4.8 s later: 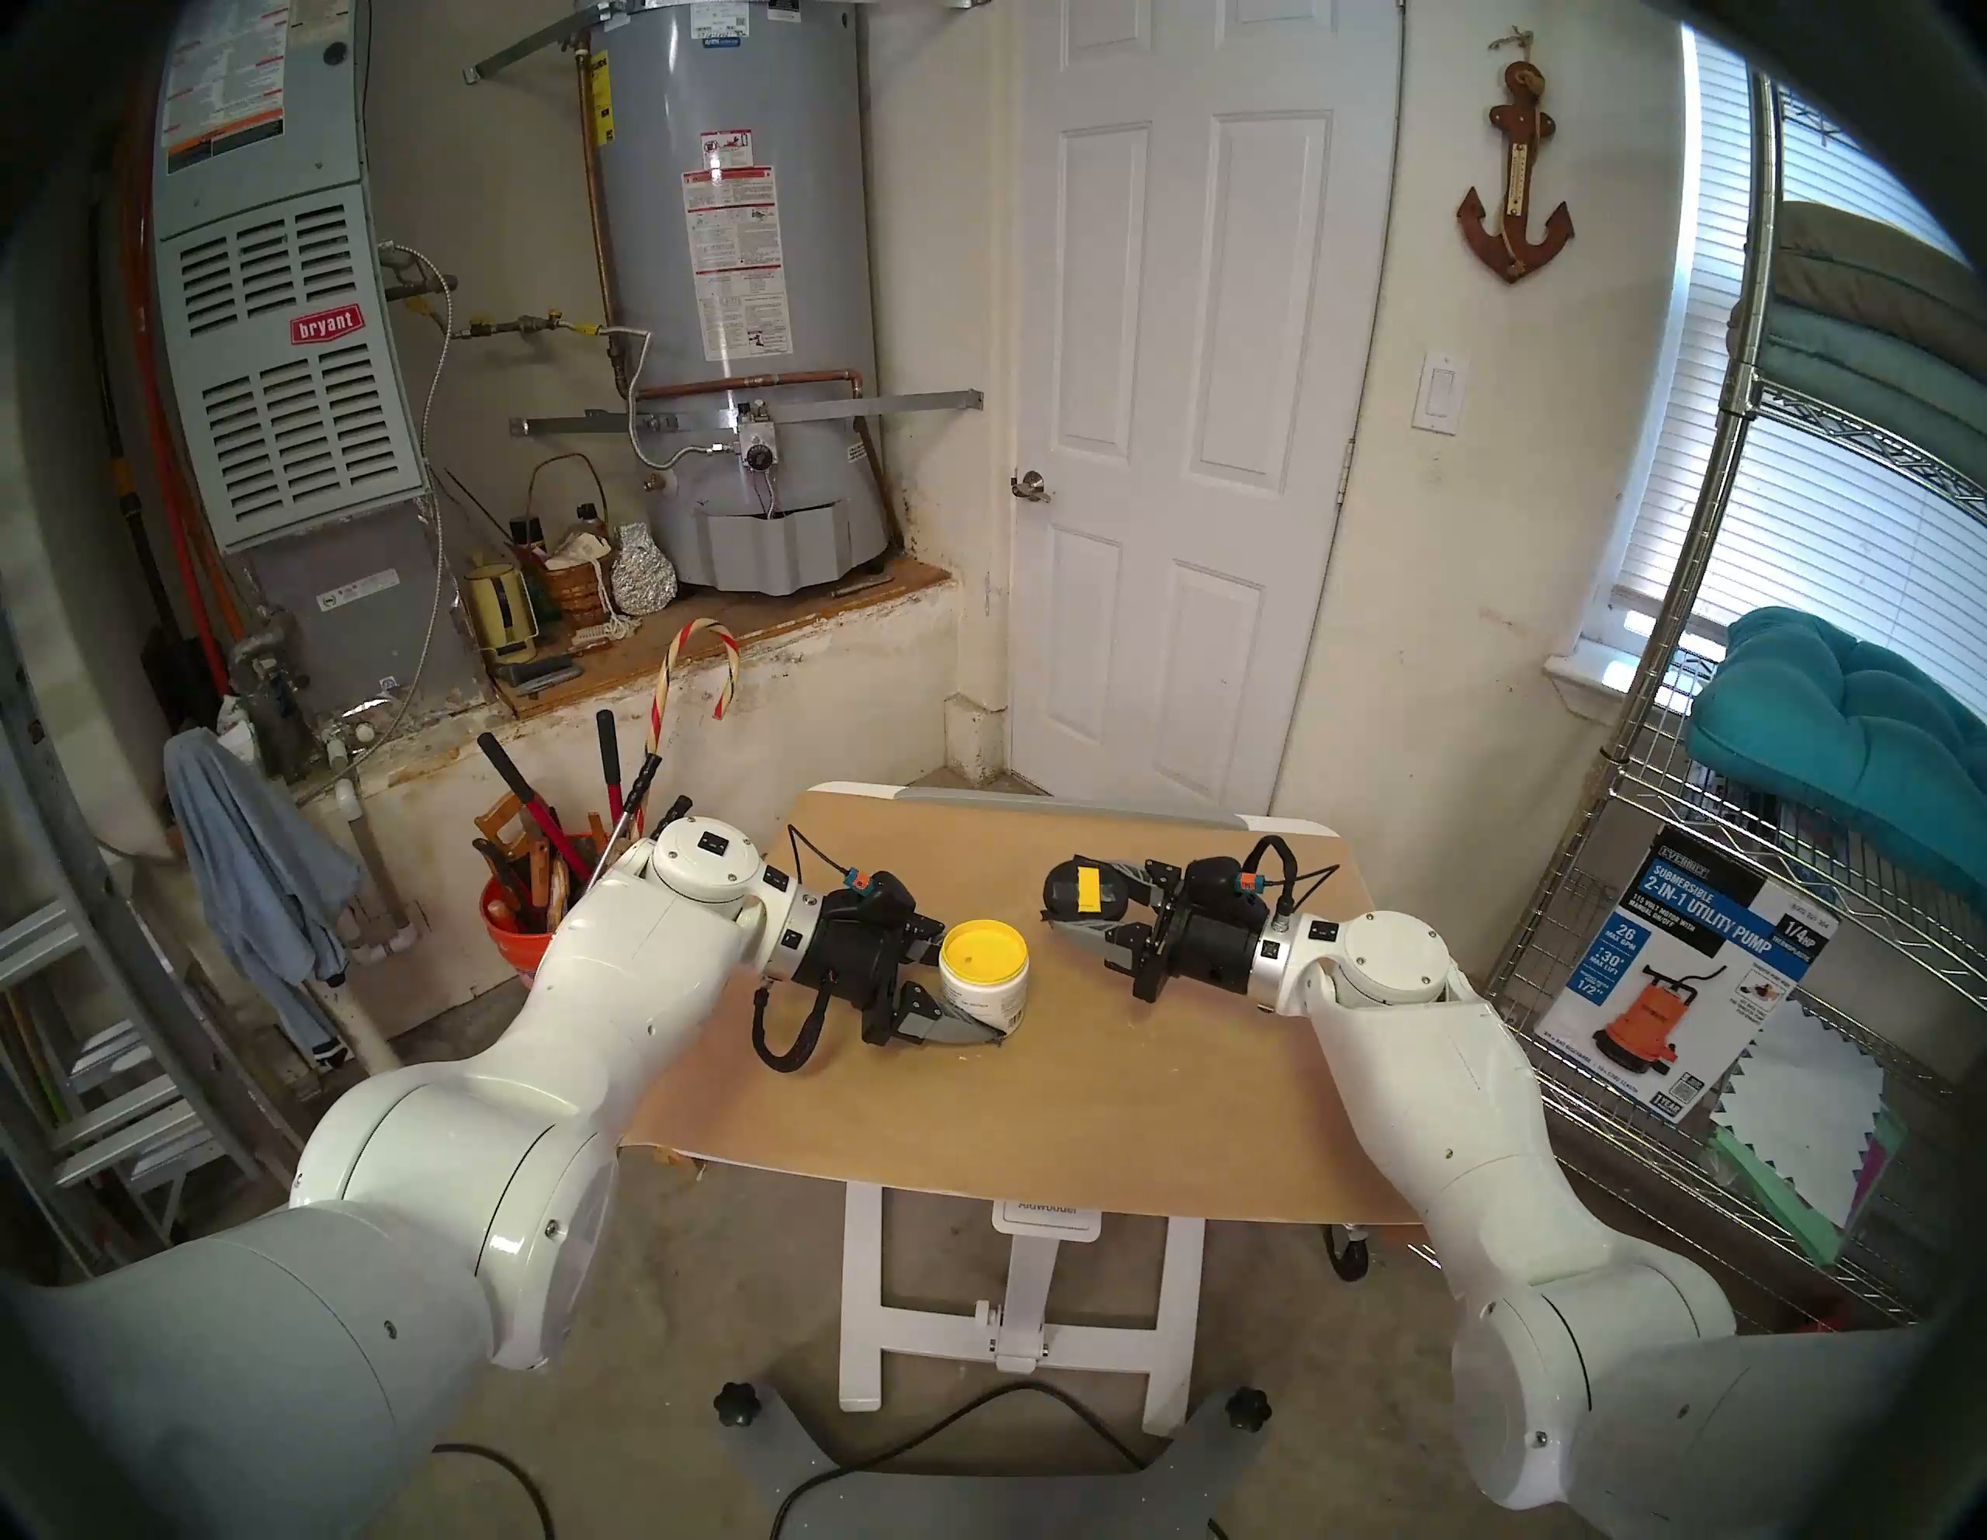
black lid with yellow label: (1087, 891) (1093, 926) (1100, 961) stops
robot's left gripper: (991, 978)/(993, 1021) (990, 977)/(992, 1020) (990, 978)/(992, 1021) (991, 983)/(992, 1026) (991, 985)/(993, 1028) (990, 984)/(991, 1034) (986, 984)/(989, 1048) (975, 983)/(979, 1048) (956, 990)/(959, 1055) (934, 984)/(938, 1049) (897, 985)/(901, 1053)
robot's right gripper: (1073, 872)/(1052, 906) (1092, 934)/(1072, 970) (1096, 941)/(1075, 986) (1122, 922)/(1093, 983) (1134, 910)/(1104, 969) (1134, 905)/(1104, 964) (1132, 905)/(1102, 965) (1131, 905)/(1101, 964) stops

